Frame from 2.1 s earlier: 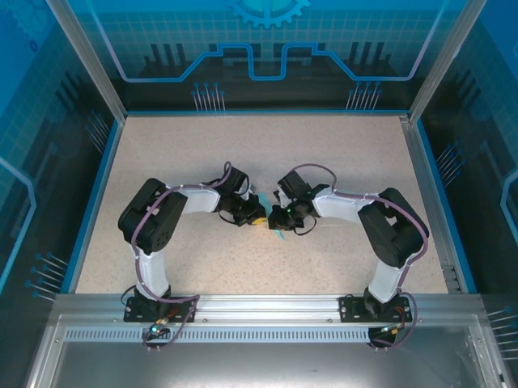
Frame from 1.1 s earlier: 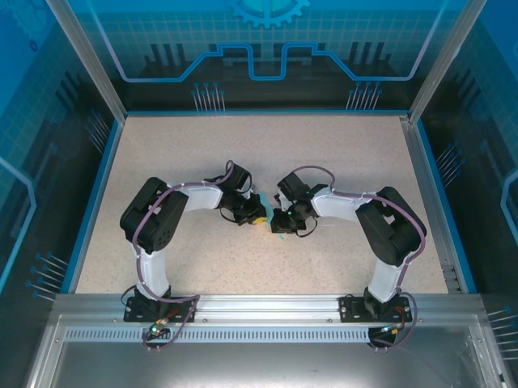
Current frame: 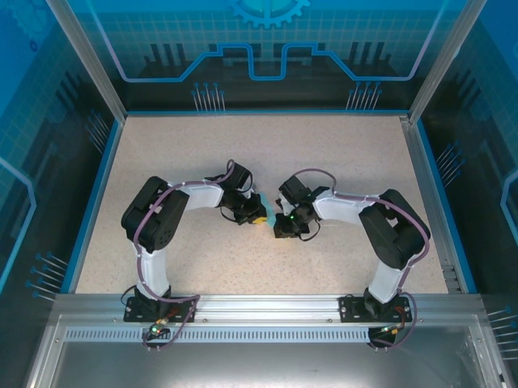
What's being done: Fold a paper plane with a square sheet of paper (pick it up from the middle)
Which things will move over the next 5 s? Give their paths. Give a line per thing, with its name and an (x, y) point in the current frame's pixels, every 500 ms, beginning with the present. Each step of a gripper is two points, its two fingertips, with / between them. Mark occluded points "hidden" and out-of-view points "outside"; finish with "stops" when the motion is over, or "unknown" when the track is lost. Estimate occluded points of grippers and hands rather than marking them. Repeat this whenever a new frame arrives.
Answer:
robot's left gripper: (264, 220)/(265, 220) (264, 220)/(265, 220) (264, 220)/(265, 220) (264, 220)/(265, 220) (264, 220)/(265, 220) (264, 220)/(265, 219) (262, 217)/(264, 216) (258, 211)/(260, 211) (255, 210)/(257, 209) (251, 209)/(253, 209) (244, 203)/(246, 202)
robot's right gripper: (278, 236)/(280, 236) (287, 239)/(289, 239) (271, 227)/(274, 227) (278, 234)/(279, 234) (270, 219)/(272, 219) (272, 227)/(274, 227) stops

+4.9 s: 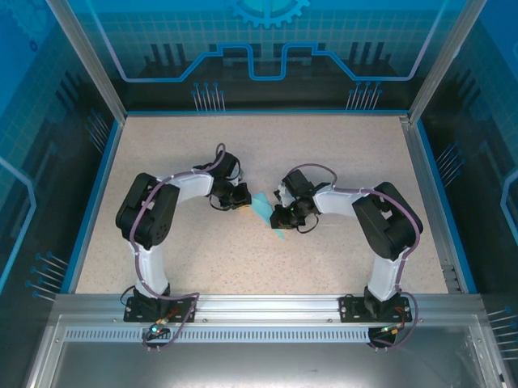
robot's left gripper: (246, 205)/(248, 204) (237, 197)/(239, 197) (260, 209)/(262, 209) (267, 218)/(268, 217) (267, 218)/(268, 218) (254, 207)/(255, 206) (245, 198)/(246, 198) (245, 190)/(246, 190) (259, 211)/(260, 211) stops
robot's right gripper: (273, 228)/(275, 228) (273, 228)/(275, 228) (273, 228)/(275, 228) (274, 228)/(275, 229) (275, 229)/(275, 229) (276, 230)/(276, 230) (276, 230)/(276, 230) (275, 230)/(276, 230) (276, 230)/(277, 230) (268, 218)/(270, 218) (274, 227)/(275, 227)

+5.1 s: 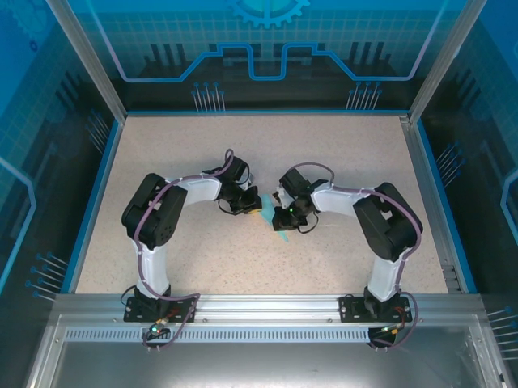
light blue paper plane: (266, 212) (266, 212) (266, 212) (266, 212) (266, 212) (266, 212) (267, 212) (281, 190) (296, 205) (292, 210) (287, 214)
robot's left gripper: (259, 210)/(259, 210) (259, 210)/(259, 209) (258, 209)/(260, 209) (256, 197)/(269, 194) (259, 208)/(277, 205) (258, 212)/(270, 210) (264, 210)/(264, 210) (273, 190)/(273, 190) (287, 204)/(287, 204) (283, 211)/(284, 211) (279, 214)/(279, 214)
robot's right gripper: (276, 230)/(277, 230) (282, 237)/(283, 237) (292, 245)/(295, 245) (299, 212)/(319, 214) (306, 214)/(329, 219) (307, 214)/(330, 219) (307, 215)/(330, 220) (312, 206)/(335, 212) (308, 205)/(326, 212) (292, 216)/(301, 218) (286, 213)/(297, 216)

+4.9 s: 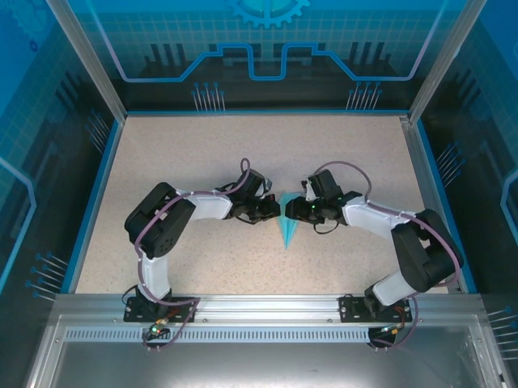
light blue paper plane: (288, 214) (286, 214) (285, 215) (285, 215) (284, 215) (283, 215) (281, 214) (281, 208) (287, 192) (302, 178) (303, 179)
robot's left gripper: (279, 214)/(279, 214) (276, 217)/(276, 217) (276, 217)/(276, 217) (276, 217)/(276, 217) (276, 217)/(276, 217) (269, 208)/(273, 207) (242, 205)/(255, 199) (219, 212)/(243, 201) (210, 214)/(235, 203) stops
robot's right gripper: (287, 213)/(297, 215) (282, 216)/(294, 218) (279, 222)/(292, 224) (278, 224)/(290, 226) (279, 226)/(289, 228) (284, 224)/(288, 225) (281, 223)/(285, 224) (281, 224)/(283, 224) (286, 202)/(288, 202) (305, 187)/(308, 187) (303, 189)/(308, 189)

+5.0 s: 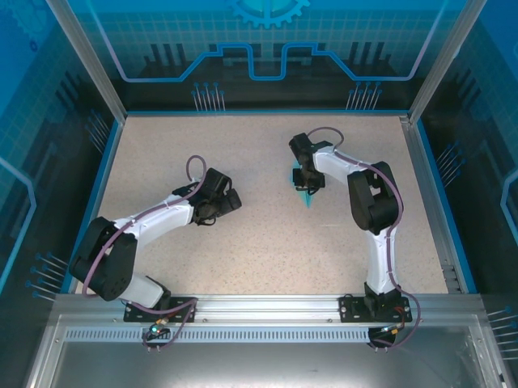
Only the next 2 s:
robot's left gripper: (207, 214)/(232, 202) (195, 193)/(222, 182) (143, 196)/(169, 180) (150, 199)/(178, 191) (161, 189)/(188, 185)
robot's right gripper: (303, 189)/(308, 189) (298, 154)/(326, 158) (361, 176)/(390, 186) (354, 184)/(383, 188) (341, 181)/(369, 180)

